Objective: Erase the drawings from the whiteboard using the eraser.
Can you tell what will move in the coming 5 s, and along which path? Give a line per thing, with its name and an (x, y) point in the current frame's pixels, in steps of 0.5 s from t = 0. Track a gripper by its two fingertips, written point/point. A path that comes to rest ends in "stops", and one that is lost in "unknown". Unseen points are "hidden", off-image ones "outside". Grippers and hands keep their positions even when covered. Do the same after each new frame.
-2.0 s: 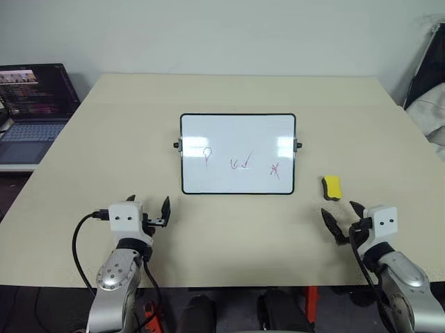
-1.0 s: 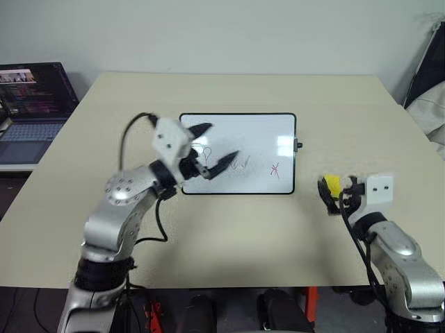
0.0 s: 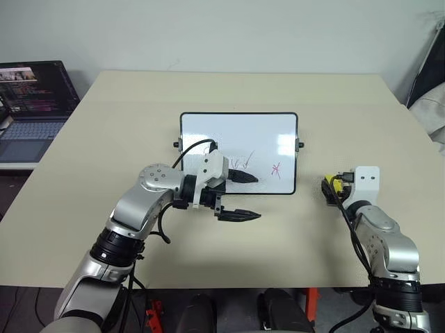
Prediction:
yellow and black eraser: (332, 187) (336, 185) (298, 180) (280, 173) (287, 164) (280, 171) (283, 180) (288, 186) (286, 194) (276, 184) (263, 148)
left gripper: (259, 180)/(261, 216) (242, 185)/(250, 216) (229, 180)/(245, 207) (236, 188)/(250, 218) (238, 190)/(252, 219) (238, 191)/(253, 220) (231, 190)/(246, 218) (220, 187)/(235, 214) (180, 183)/(204, 196) (183, 178)/(208, 191) (194, 174)/(217, 191)
right gripper: (323, 180)/(342, 178) (326, 178)/(345, 176) (282, 177)/(298, 169) (271, 173)/(284, 164) (279, 164)/(292, 155) (273, 172)/(285, 162) (276, 183)/(287, 173) (276, 187)/(290, 178) (267, 194)/(283, 184) (258, 182)/(275, 173) (253, 149)/(265, 138)

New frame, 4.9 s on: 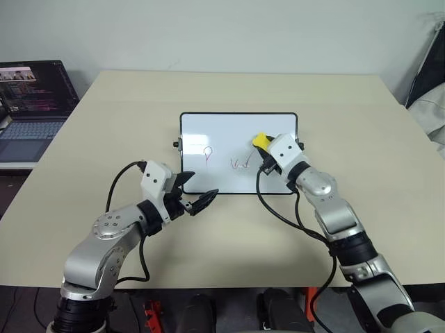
yellow and black eraser: (265, 146) (254, 155) (249, 165) (252, 172) (259, 153) (241, 188) (239, 179) (242, 156) (239, 165) (242, 178) (257, 186)
left gripper: (195, 173)/(218, 189) (191, 180)/(213, 196) (189, 182)/(211, 199) (189, 184)/(211, 200) (191, 184)/(213, 201) (192, 184)/(213, 200) (186, 183)/(208, 200) (186, 184)/(208, 201) (188, 186)/(209, 202) (178, 184)/(201, 199) (152, 176)/(180, 188)
right gripper: (254, 146)/(267, 136) (246, 159)/(257, 146) (242, 169)/(251, 156) (244, 176)/(253, 163) (251, 156)/(262, 144) (234, 193)/(241, 181) (234, 185)/(236, 171) (235, 161)/(239, 146) (232, 170)/(236, 156) (233, 183)/(240, 169) (241, 190)/(253, 176)

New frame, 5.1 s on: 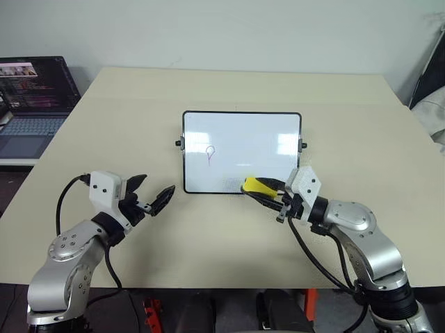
yellow and black eraser: (260, 188) (251, 183) (238, 169) (227, 152) (219, 146) (211, 151) (209, 143) (211, 149) (229, 177) (307, 172) (338, 183)
left gripper: (147, 175)/(175, 185) (150, 175)/(178, 188) (156, 177)/(183, 192) (162, 179)/(187, 194) (166, 178)/(190, 194) (170, 178)/(193, 195) (172, 179)/(194, 195) (174, 178)/(197, 194) (189, 177)/(210, 195) (252, 168)/(263, 198) (289, 176)/(292, 211)
right gripper: (243, 191)/(255, 178) (234, 188)/(246, 173) (223, 175)/(233, 160) (217, 157)/(223, 143) (212, 152)/(214, 137) (207, 157)/(209, 142) (203, 148)/(207, 134) (205, 155)/(209, 140) (224, 183)/(226, 170) (296, 169)/(313, 166) (327, 178)/(347, 176)

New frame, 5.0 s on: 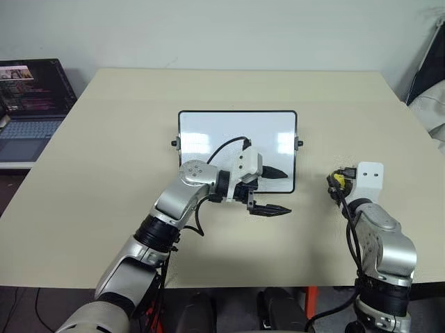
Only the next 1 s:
left gripper: (289, 176)/(292, 211) (293, 178)/(298, 213) (177, 158)/(206, 170)
right gripper: (327, 178)/(347, 176) (325, 174)/(350, 174) (298, 180)/(328, 171)

